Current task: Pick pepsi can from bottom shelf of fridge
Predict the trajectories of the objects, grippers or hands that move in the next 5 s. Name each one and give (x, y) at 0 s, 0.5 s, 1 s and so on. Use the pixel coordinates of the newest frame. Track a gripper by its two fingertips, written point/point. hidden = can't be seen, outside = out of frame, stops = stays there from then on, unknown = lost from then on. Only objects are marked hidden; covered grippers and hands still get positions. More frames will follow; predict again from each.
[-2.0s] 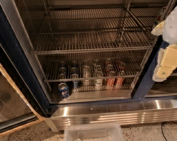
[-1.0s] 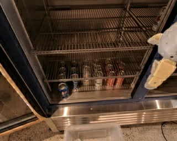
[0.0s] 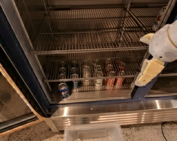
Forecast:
robot gripper: (136, 85)/(140, 40) (120, 95)/(126, 52) (110, 94)/(119, 50) (109, 96)/(117, 53) (101, 102)/(110, 61) (90, 102)/(101, 65) (87, 102)/(99, 66) (80, 106)/(93, 71) (74, 108)/(89, 74) (70, 108)/(88, 75) (66, 105)/(87, 73)

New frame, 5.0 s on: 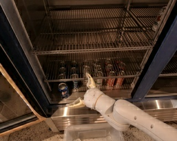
robot gripper: (66, 105)/(87, 73) (60, 105)/(83, 76) (56, 105)/(80, 79) (53, 105)/(78, 80) (51, 106)/(76, 82) (43, 105)/(70, 84) (40, 105)/(68, 86) (40, 106)/(69, 88) (41, 107)/(72, 93) (43, 106)/(74, 94) (45, 106)/(76, 96)

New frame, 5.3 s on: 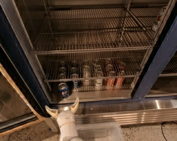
robot gripper: (46, 106)/(78, 97) (50, 102)/(77, 95) (52, 99)/(74, 94) (52, 97)/(70, 92) (54, 96)/(69, 92) (56, 95)/(70, 91) (56, 93)/(72, 89) (56, 91)/(71, 88) (56, 90)/(71, 86) (55, 89)/(70, 85) (57, 88)/(68, 85)

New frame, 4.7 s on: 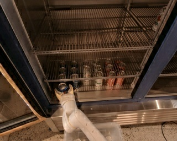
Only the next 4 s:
blue Pepsi can: (64, 90) (64, 90) (64, 91) (66, 93) (68, 98) (70, 103) (71, 107) (74, 109) (78, 110)
robot gripper: (55, 89)/(70, 85) (57, 88)/(68, 85) (58, 89)/(69, 86) (59, 91)/(71, 89) (61, 95)/(74, 93) (63, 99)/(76, 97) (64, 103)/(77, 101) (66, 105)/(79, 102) (69, 107)/(82, 103)

